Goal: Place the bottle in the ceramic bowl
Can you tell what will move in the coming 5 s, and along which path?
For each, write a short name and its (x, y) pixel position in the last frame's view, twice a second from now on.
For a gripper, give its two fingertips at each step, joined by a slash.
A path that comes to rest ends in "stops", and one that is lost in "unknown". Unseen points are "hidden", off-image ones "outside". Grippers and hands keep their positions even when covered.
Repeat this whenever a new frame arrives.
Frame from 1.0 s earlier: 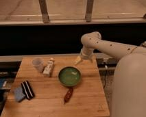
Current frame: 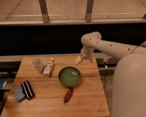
robot's right gripper: (76, 65)/(89, 62) (76, 65)/(89, 62) (76, 65)/(89, 62) (70, 64)/(83, 60) (57, 62)/(69, 58) (54, 62)/(67, 57) (54, 63)/(66, 57) (51, 63)/(63, 58) (48, 65)/(60, 59) (44, 66)/(56, 61) (43, 68)/(55, 63)

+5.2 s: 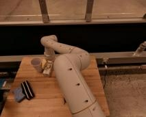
white labeled bottle: (49, 68) (49, 67) (49, 68) (53, 68) (54, 65) (56, 59) (63, 59) (68, 62) (70, 66) (69, 70) (68, 73)
robot's right gripper: (43, 69)/(55, 64) (43, 71)/(54, 64) (46, 69)/(52, 66) (51, 66)/(52, 66) (51, 61)/(52, 60) (55, 55)/(55, 55) (63, 55)/(64, 54) (67, 57)/(68, 57) (70, 62)/(71, 61) (67, 67)/(68, 67) (66, 69)/(68, 68)

